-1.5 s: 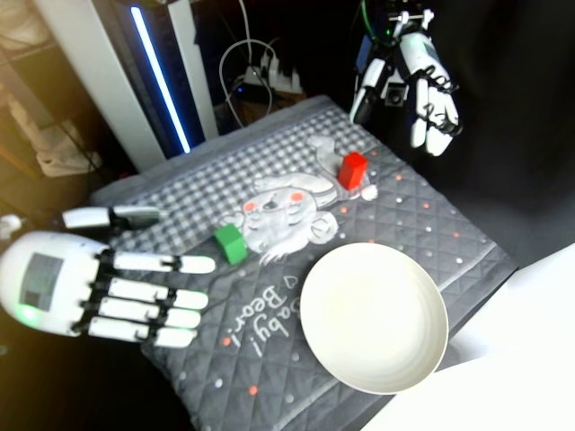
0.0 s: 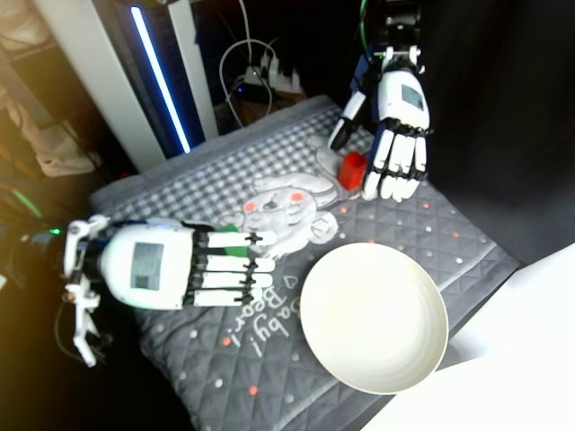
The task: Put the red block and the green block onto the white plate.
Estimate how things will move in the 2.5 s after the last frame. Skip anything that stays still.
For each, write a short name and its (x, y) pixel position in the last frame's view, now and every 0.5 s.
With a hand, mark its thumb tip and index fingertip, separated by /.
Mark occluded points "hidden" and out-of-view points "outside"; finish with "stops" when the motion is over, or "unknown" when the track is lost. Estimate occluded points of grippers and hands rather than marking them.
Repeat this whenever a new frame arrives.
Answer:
red block: (352, 171) (352, 171) (349, 166) (365, 184) (383, 247) (388, 270)
green block: (230, 244) (229, 241) (226, 237) (260, 237) (337, 286) (338, 295)
left robot hand: (214, 230)/(275, 238) (218, 228)/(268, 240) (213, 231)/(252, 242) (245, 232)/(289, 243) (319, 279)/(365, 297) (250, 218)/(324, 234)
right robot hand: (333, 149)/(367, 198) (336, 155)/(358, 194) (340, 159)/(348, 182) (351, 171)/(364, 199) (367, 236)/(390, 260) (345, 165)/(389, 191)

